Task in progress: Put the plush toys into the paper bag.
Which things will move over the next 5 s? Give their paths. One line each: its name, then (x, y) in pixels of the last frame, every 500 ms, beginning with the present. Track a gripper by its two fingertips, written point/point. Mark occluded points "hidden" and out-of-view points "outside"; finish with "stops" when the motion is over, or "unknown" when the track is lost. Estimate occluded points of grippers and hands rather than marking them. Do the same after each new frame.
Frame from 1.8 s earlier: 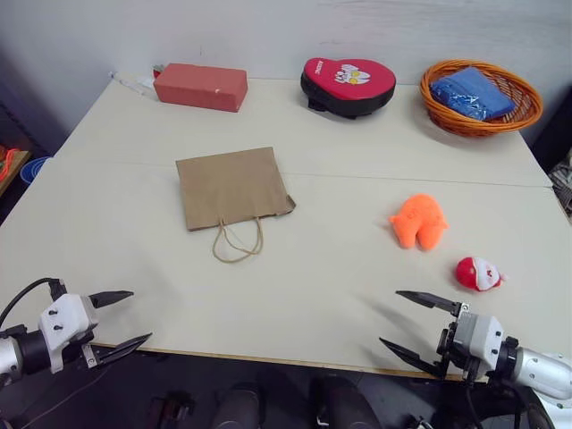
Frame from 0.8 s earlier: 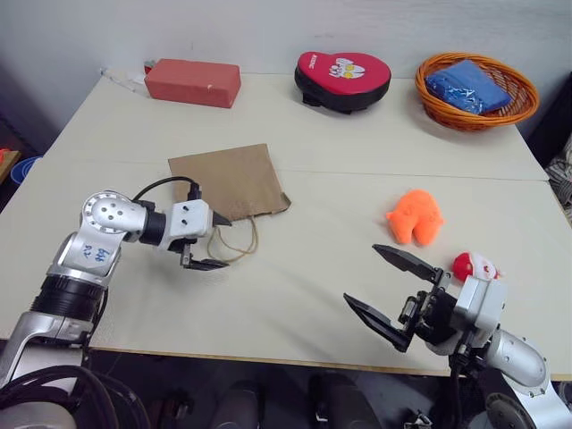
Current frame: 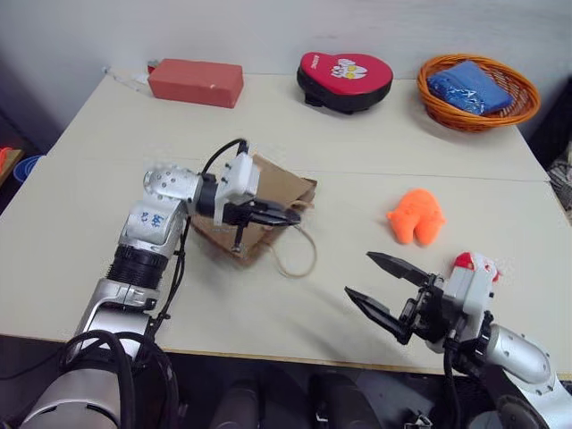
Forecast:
brown paper bag: (253, 210) (276, 230) (276, 229) (275, 229) (280, 231) stops
orange plush toy: (416, 216) (419, 217) (414, 215) (409, 214) (416, 216) (414, 215) (411, 214) (409, 206) (374, 219) (322, 251) (307, 248)
left gripper: (300, 217)/(299, 222) (322, 214)/(321, 218) (310, 171)/(309, 176) (299, 128)/(298, 133) (300, 165)/(299, 170) (309, 182)/(308, 187) (312, 188)/(311, 193) (313, 189)/(312, 194) (317, 186)/(316, 191) (322, 181)/(321, 186) (323, 180)/(322, 185)
right gripper: (366, 253)/(344, 287) (316, 245)/(314, 248) (302, 245)/(299, 248) (288, 245)/(285, 248) (342, 239)/(331, 257) (449, 256)/(419, 274) (470, 226)/(436, 239) (428, 193)/(412, 200) (376, 208)/(374, 211) (328, 236)/(326, 241) (348, 218)/(341, 229)

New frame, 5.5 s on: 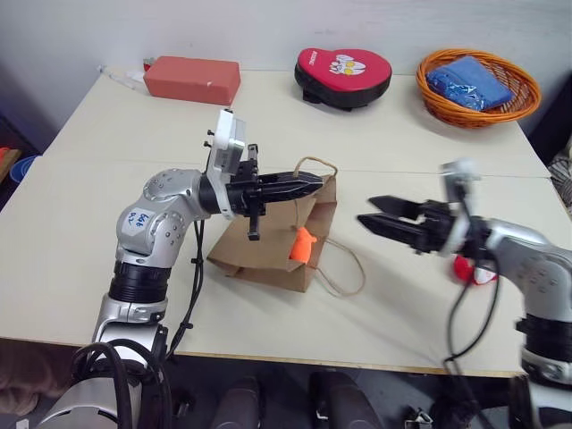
red and white Santa plush toy: (476, 269) (472, 266) (455, 261) (401, 246) (348, 231) (317, 232) (300, 236) (325, 242) (335, 249) (335, 256) (335, 256)
left gripper: (324, 180)/(323, 184) (323, 188)/(322, 192) (325, 192)/(324, 197) (325, 188)/(324, 193) (325, 184)/(324, 189) (328, 177)/(327, 182) (328, 171)/(327, 175) (330, 167)/(330, 172) (329, 168)/(329, 172) (323, 181)/(322, 185) (318, 194)/(317, 199)
right gripper: (367, 200)/(356, 217) (492, 246)/(460, 270) (510, 263)/(476, 289) (428, 246)/(410, 264) (347, 230)/(344, 240) (316, 217)/(310, 239) (299, 206)/(290, 243) (329, 218)/(320, 249) (340, 232)/(331, 255) (338, 235)/(335, 245) (342, 233)/(340, 244)

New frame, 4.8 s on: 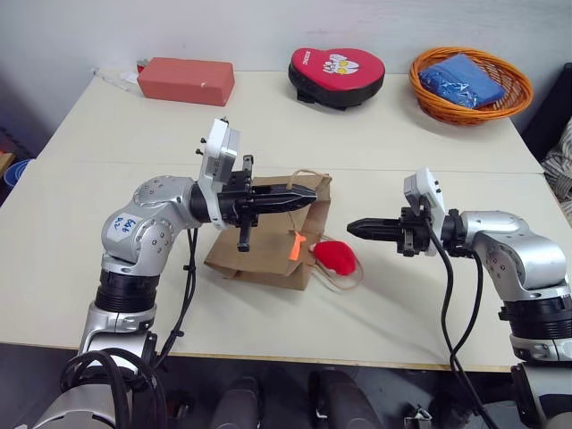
brown paper bag: (273, 231) (273, 233) (271, 234) (270, 235) (266, 235) (262, 236) (263, 234) (266, 234) (268, 232) (294, 210) (308, 209)
orange plush toy: (282, 244) (282, 246) (281, 246) (280, 246) (276, 245) (271, 246) (272, 242) (276, 242) (279, 241) (300, 219) (312, 213)
red and white Santa plush toy: (334, 256) (335, 256) (339, 242) (328, 235) hidden hidden hidden hidden (264, 245) (283, 228) (296, 223)
left gripper: (317, 193)/(316, 198) (318, 196)/(317, 200) (317, 196)/(316, 200) (318, 192)/(318, 197) (323, 181)/(322, 186) (321, 175)/(320, 180) (313, 176)/(312, 181) (316, 178)/(315, 182) (316, 177)/(315, 181) (311, 167)/(310, 172) (285, 154)/(288, 167)
right gripper: (347, 226)/(347, 230) (334, 243)/(330, 265) (339, 232)/(337, 247) (328, 226)/(327, 235) (277, 239)/(276, 247) (265, 237)/(263, 250) (325, 231)/(318, 259) (365, 255)/(355, 269) (350, 253)/(347, 259) (366, 196)/(366, 199) (361, 184)/(361, 189)

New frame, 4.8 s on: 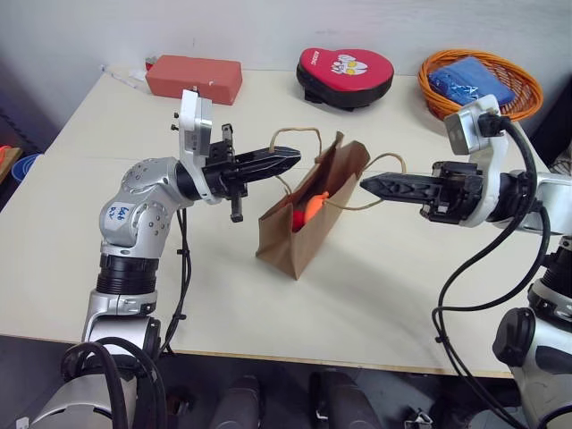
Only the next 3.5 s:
brown paper bag: (309, 208) (307, 209) (308, 209) (311, 210) (308, 206) (311, 205) (314, 265) (309, 255)
left gripper: (301, 153)/(300, 158) (261, 155)/(270, 181) (256, 199)/(272, 233) (276, 213)/(302, 249) (274, 206)/(300, 234) (277, 204)/(279, 207) (260, 233)/(262, 241) (236, 217)/(245, 239)
right gripper: (360, 181)/(360, 185) (362, 187)/(363, 194) (359, 224)/(357, 241) (307, 252)/(307, 256) (288, 238)/(288, 242) (345, 264)/(345, 267) (412, 265)/(411, 269) (409, 264)/(409, 267)

